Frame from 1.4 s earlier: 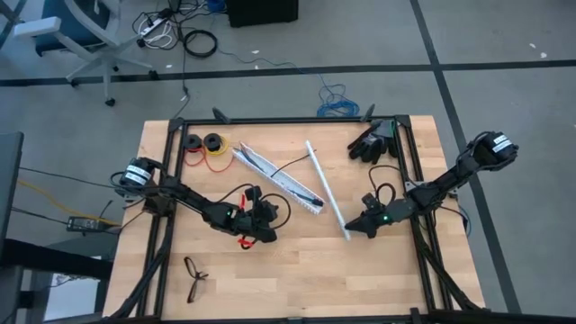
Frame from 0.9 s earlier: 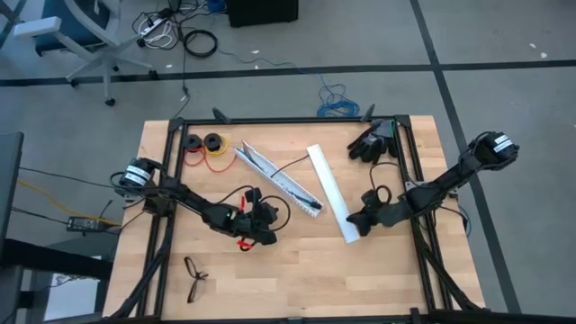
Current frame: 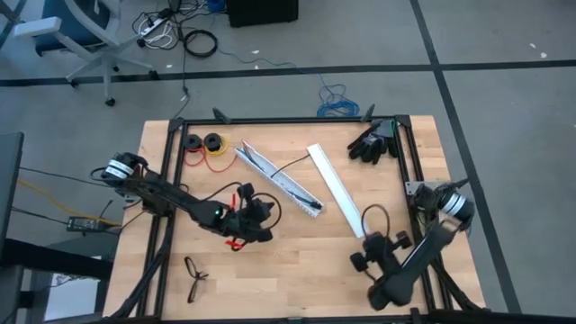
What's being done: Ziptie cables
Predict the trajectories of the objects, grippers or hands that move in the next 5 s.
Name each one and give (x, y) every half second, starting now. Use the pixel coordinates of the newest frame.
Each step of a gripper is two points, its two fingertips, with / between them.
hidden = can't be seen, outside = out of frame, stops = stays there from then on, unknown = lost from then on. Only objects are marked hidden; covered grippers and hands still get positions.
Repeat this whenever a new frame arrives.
white flat duct cover: (337, 191) (337, 191) (337, 191) (337, 191) (337, 191) (337, 191) (336, 190) (332, 188) (326, 188) (314, 191) (301, 194)
robot's left gripper: (274, 202)/(274, 203) (274, 208)/(274, 208) (274, 212)/(274, 212) (273, 211)/(273, 212) (277, 209)/(277, 209) (285, 209)/(285, 209) (273, 208)/(273, 208) (273, 206)/(273, 206) (273, 206)/(273, 206) (272, 201)/(272, 201) (257, 199)/(257, 199)
robot's right gripper: (371, 232)/(376, 230) (352, 248)/(357, 246) (361, 248)/(365, 246) (346, 231)/(352, 227) (353, 187)/(356, 186) (340, 200)/(342, 198) (334, 202)/(340, 197) (335, 199)/(335, 199) (332, 191)/(332, 191) (316, 192)/(316, 192) (313, 198)/(313, 198)

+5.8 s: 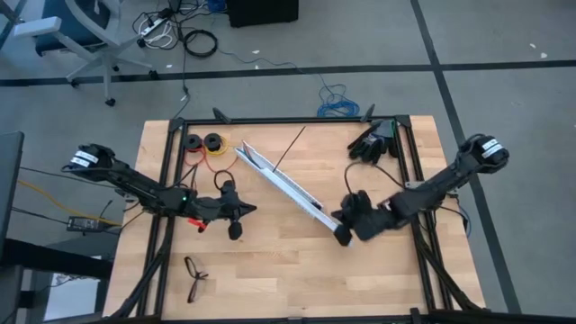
white flat duct cover: (293, 195) (293, 195) (293, 195) (293, 195) (293, 195) (293, 195) (293, 195) (292, 195) (291, 202) (291, 215) (290, 228)
robot's left gripper: (257, 208)/(257, 208) (257, 196)/(257, 198) (255, 189)/(258, 198) (254, 176)/(256, 186) (254, 172)/(255, 182) (253, 174)/(255, 183) (251, 175)/(253, 184) (251, 173)/(253, 182) (248, 171)/(250, 180) (243, 168)/(245, 177) (242, 168)/(244, 177)
robot's right gripper: (331, 214)/(331, 214) (343, 240)/(343, 240) (329, 237)/(331, 232) (325, 245)/(326, 239) (332, 250)/(333, 248) (321, 240)/(325, 232) (319, 225)/(326, 216) (324, 218)/(325, 217) (326, 212)/(327, 211) (326, 231)/(326, 231) (309, 253)/(310, 253)

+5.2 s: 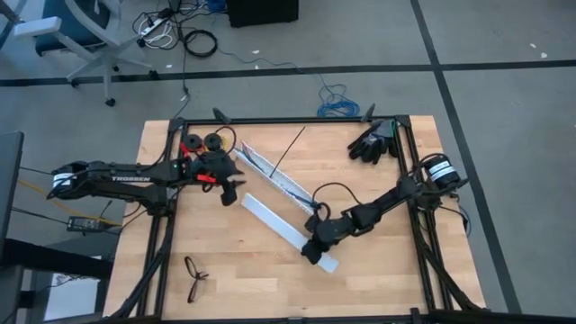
white flat duct cover: (290, 233) (287, 232) (285, 231) (284, 230) (289, 226) (297, 221) (296, 223) (296, 225) (296, 225) (298, 227) (300, 229)
robot's left gripper: (244, 173)/(246, 181) (248, 200)/(248, 209) (251, 199)/(253, 207) (251, 203)/(251, 204) (250, 203)/(250, 204) (251, 203)/(251, 203) (251, 203)/(251, 203) (250, 203)/(250, 204) (251, 203)/(251, 203) (256, 202)/(256, 203) (276, 192)/(276, 193)
robot's right gripper: (302, 254)/(303, 253) (298, 246)/(298, 246) (299, 246)/(299, 246) (302, 250)/(302, 249) (312, 245)/(313, 243) (324, 236)/(325, 234) (317, 239)/(318, 237) (316, 241)/(320, 233) (323, 240)/(327, 232) (346, 237)/(353, 228) (342, 234)/(350, 227)

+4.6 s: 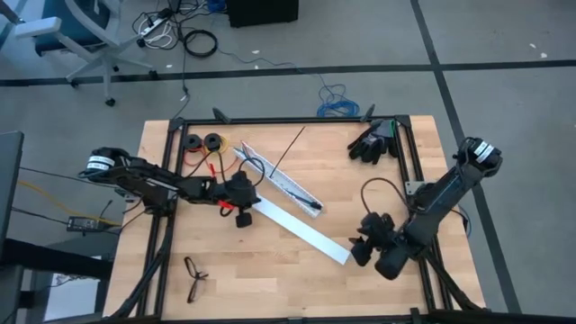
robot's left gripper: (260, 201)/(260, 201) (277, 191)/(277, 192) (278, 184)/(277, 197) (278, 181)/(277, 199) (273, 177)/(270, 194) (255, 159)/(255, 177) (242, 154)/(243, 173) stops
robot's right gripper: (350, 239)/(357, 231) (339, 234)/(347, 227) (330, 230)/(338, 222) (323, 225)/(330, 218) (300, 215)/(304, 210) (276, 198)/(278, 194) (250, 201)/(252, 196) (254, 205)/(260, 191) (258, 211)/(264, 195) (255, 216)/(261, 201) (263, 218)/(269, 203)

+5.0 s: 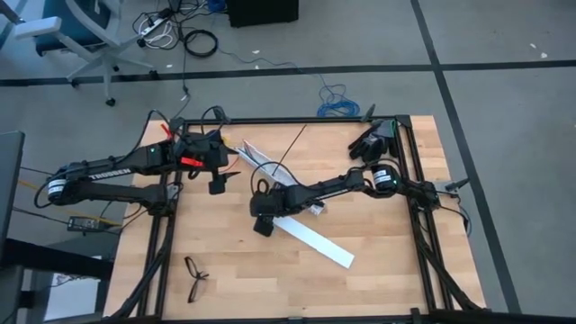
white flat duct cover: (302, 235) (302, 235) (302, 235) (305, 236) (307, 237) (311, 237) (317, 234) (313, 230) (313, 230) (318, 230) (324, 230)
robot's left gripper: (237, 153)/(239, 172) (246, 155)/(247, 174) (250, 158)/(251, 176) (250, 160)/(251, 177) (250, 160)/(251, 178) (250, 160)/(251, 178) (250, 160)/(251, 178) (250, 160)/(251, 178) (255, 173)/(254, 190) (257, 172)/(256, 189) (259, 171)/(258, 188)
robot's right gripper: (263, 218)/(269, 203) (264, 220)/(270, 205) (265, 222)/(270, 209) (266, 224)/(271, 212) (267, 229)/(271, 218) (270, 229)/(274, 219) (275, 221)/(278, 213) (266, 224)/(271, 209) (277, 218)/(280, 204) (286, 217)/(289, 203) (285, 218)/(289, 205)

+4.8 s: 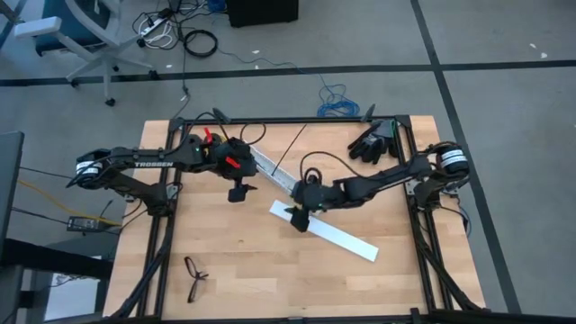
white flat duct cover: (324, 230) (324, 230) (326, 233) (327, 235) (328, 237) (328, 237) (328, 237) (328, 236) (329, 235) (330, 237) (333, 239)
robot's right gripper: (286, 211)/(291, 199) (281, 218)/(286, 206) (285, 219)/(290, 208) (286, 223)/(291, 211) (285, 228)/(290, 211) (288, 231)/(293, 214) (292, 231)/(296, 215) (293, 229)/(297, 217) (293, 230)/(297, 217) (293, 229)/(297, 218) (296, 233)/(300, 221)

